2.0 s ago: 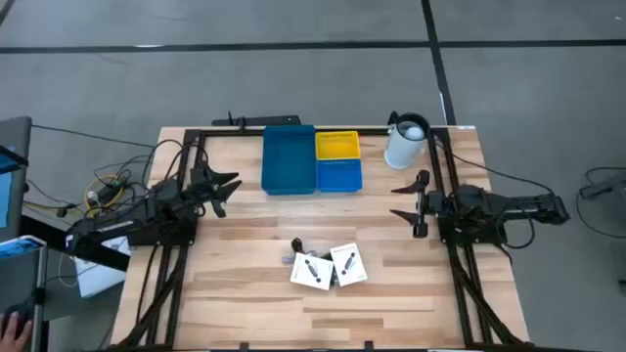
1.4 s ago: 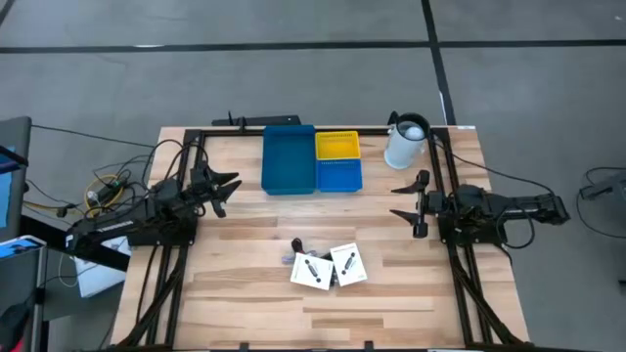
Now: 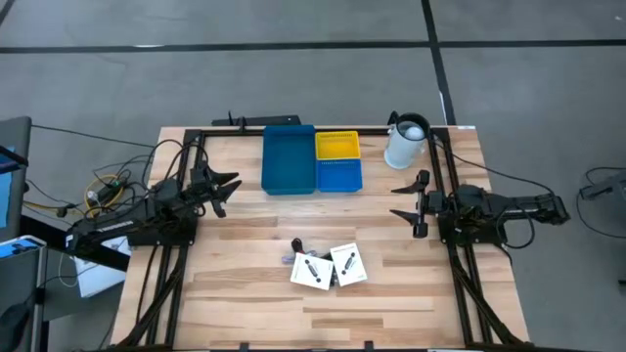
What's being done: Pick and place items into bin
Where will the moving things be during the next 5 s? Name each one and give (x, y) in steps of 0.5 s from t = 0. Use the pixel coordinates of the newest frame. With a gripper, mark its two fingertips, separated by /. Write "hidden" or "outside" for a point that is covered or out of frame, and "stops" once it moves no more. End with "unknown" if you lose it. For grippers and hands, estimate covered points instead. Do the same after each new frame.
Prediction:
robot's left gripper: (239, 175)/(242, 181) (234, 167)/(236, 173) (238, 200)/(236, 208) (251, 230)/(249, 238) (259, 242)/(259, 248) (265, 263)/(266, 266) (284, 284)/(286, 285) (281, 283)/(284, 284) (279, 281)/(284, 283) (282, 282)/(289, 283) (286, 279)/(294, 280)

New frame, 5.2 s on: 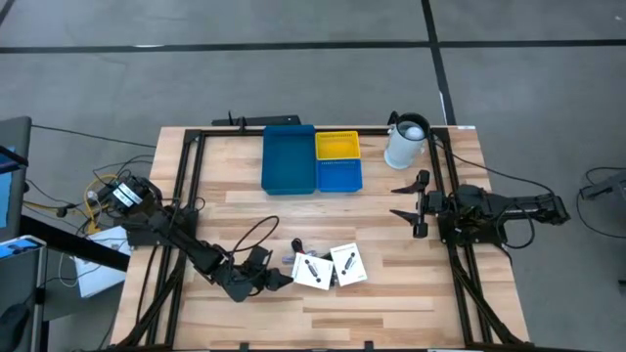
robot's left gripper: (286, 278)/(294, 280) (286, 277)/(295, 278) (289, 277)/(296, 278) (288, 276)/(297, 278) (288, 276)/(297, 278) (288, 276)/(297, 277) (289, 277)/(297, 278) (288, 277)/(296, 278) (288, 277)/(297, 278) (289, 278)/(298, 280) (294, 287)/(303, 288)

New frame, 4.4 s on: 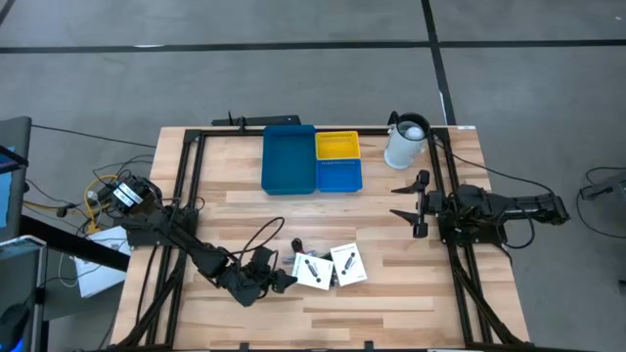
robot's left gripper: (288, 277)/(297, 280) (294, 287)/(303, 289) (296, 284)/(304, 286) (298, 282)/(307, 284) (300, 280)/(309, 282) stops

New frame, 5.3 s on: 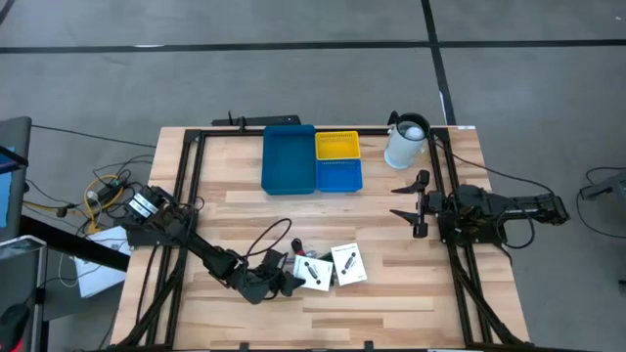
white product box: (312, 273) (313, 274) (312, 272) (311, 260) (299, 222) (294, 179) (279, 151) (274, 143) (290, 141) (319, 136) (327, 126)
robot's left gripper: (303, 281)/(305, 281) (304, 274)/(306, 275) (302, 269)/(303, 269) (301, 260)/(302, 260) (288, 223)/(289, 224) (287, 180)/(288, 180) (272, 153)/(274, 153) (268, 147)/(271, 147) (288, 145)/(290, 146) (319, 135)/(321, 137) (320, 127)/(322, 128)

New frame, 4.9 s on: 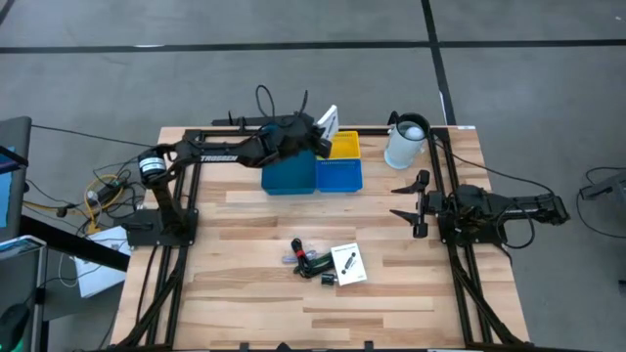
white product box: (327, 125) (327, 128) (328, 130) (329, 132) (328, 130) (327, 130) (329, 131) (336, 145) (341, 162) (338, 174) (339, 177)
robot's left gripper: (322, 127)/(324, 128) (322, 131)/(324, 132) (322, 131)/(325, 132) (324, 132)/(327, 134) (322, 130)/(325, 132) (321, 129)/(324, 130) (325, 132)/(327, 134) (332, 141)/(334, 143) (334, 161)/(336, 164) (332, 169)/(333, 171) (334, 172)/(335, 175)

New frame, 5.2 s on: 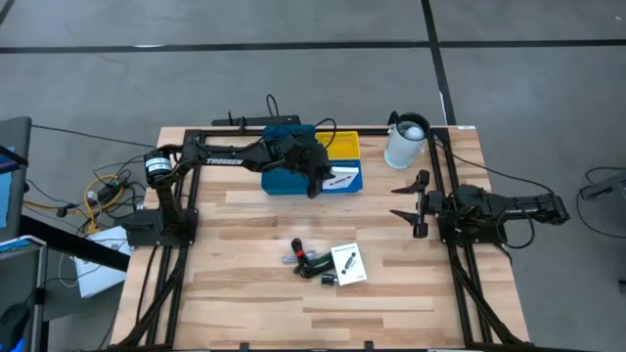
robot's left gripper: (334, 173)/(335, 176) (334, 170)/(335, 175) (334, 169)/(335, 175) (338, 168)/(339, 174) (350, 182)/(350, 188) (333, 192)/(336, 199) (295, 177)/(298, 184) (268, 190)/(269, 196) (257, 191)/(258, 197) stops
robot's right gripper: (390, 210)/(391, 192) (390, 210)/(391, 192) (390, 210)/(391, 192) (390, 210)/(391, 192) (390, 210)/(391, 192) (390, 210)/(391, 192) (393, 206)/(392, 190) (397, 196)/(396, 182) (398, 228)/(392, 211) (398, 238)/(393, 222) (390, 244)/(392, 239)

